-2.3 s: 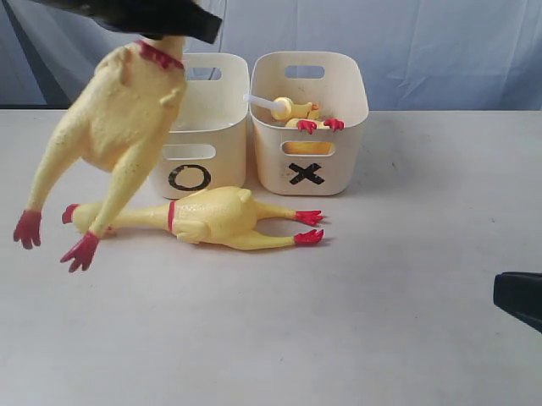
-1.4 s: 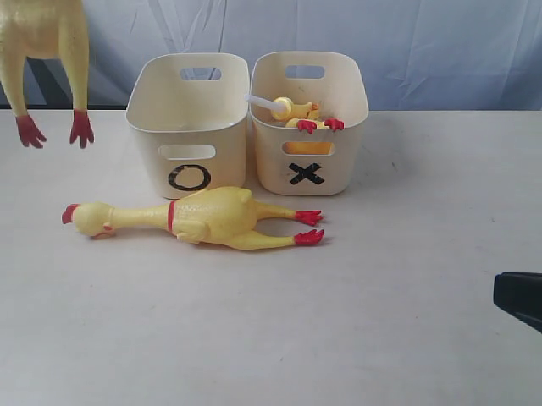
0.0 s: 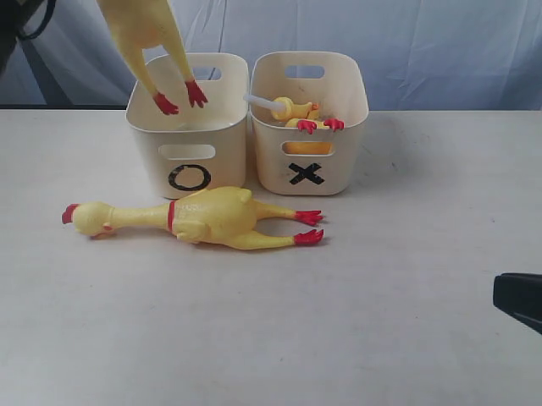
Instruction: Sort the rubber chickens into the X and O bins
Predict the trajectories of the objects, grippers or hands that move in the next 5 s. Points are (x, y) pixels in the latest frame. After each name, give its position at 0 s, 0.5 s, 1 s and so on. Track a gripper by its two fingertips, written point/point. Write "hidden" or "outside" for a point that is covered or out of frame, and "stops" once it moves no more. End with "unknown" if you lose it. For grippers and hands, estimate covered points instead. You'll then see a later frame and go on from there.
yellow rubber chicken: (146, 24) (165, 54) (177, 78) (179, 94) (182, 98) stops
robot's left gripper: outside outside outside (136, 24)/(156, 6) (139, 25)/(160, 5) outside (154, 15)/(166, 25) (140, 51)/(146, 54) (101, 31)/(101, 31) (83, 174)/(84, 174) (88, 181)/(88, 181)

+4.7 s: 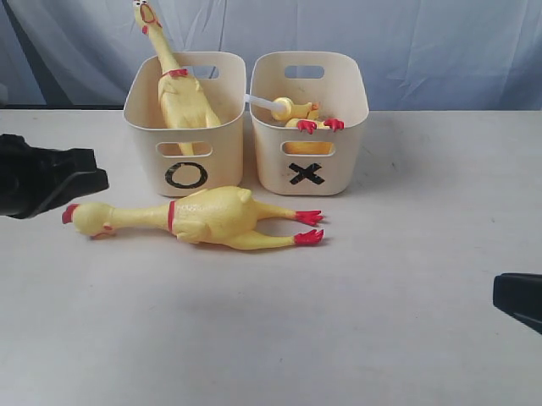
yellow rubber chicken: (198, 219) (198, 219) (198, 219) (198, 219) (198, 219) (198, 219) (197, 220) (196, 222) (194, 220) (157, 181) (103, 56)
robot's left gripper: (97, 178)/(97, 178) (96, 178)/(97, 179) (125, 198)/(141, 241) (154, 207)/(157, 251) (143, 199)/(145, 240) (154, 204)/(155, 243) (148, 219)/(147, 235) (146, 216)/(144, 232) (141, 205)/(141, 221) (90, 180)/(93, 198) outside

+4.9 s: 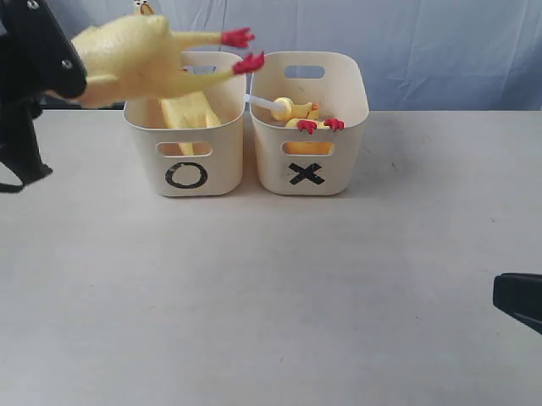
yellow rubber chicken: (110, 66) (85, 27) (131, 46) (145, 63) (152, 79) (152, 90) (142, 93) stops
robot's left gripper: (23, 75)/(35, 93) outside/(6, 48) (44, 20)/(47, 37) (71, 20)/(72, 37) (94, 37)/(94, 52) (104, 31)/(104, 75) (91, 16)/(97, 65) (85, 29)/(103, 80) (109, 93)/(116, 100) (39, 73)/(48, 79) outside

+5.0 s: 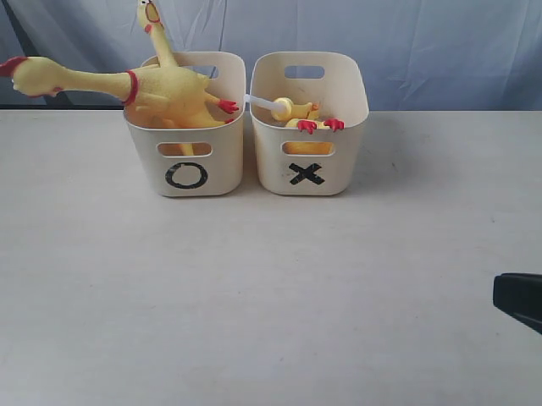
robot's right gripper: (495, 289)/(495, 289) (495, 289)/(495, 289) (495, 289)/(495, 289) outside outside outside outside outside outside outside outside

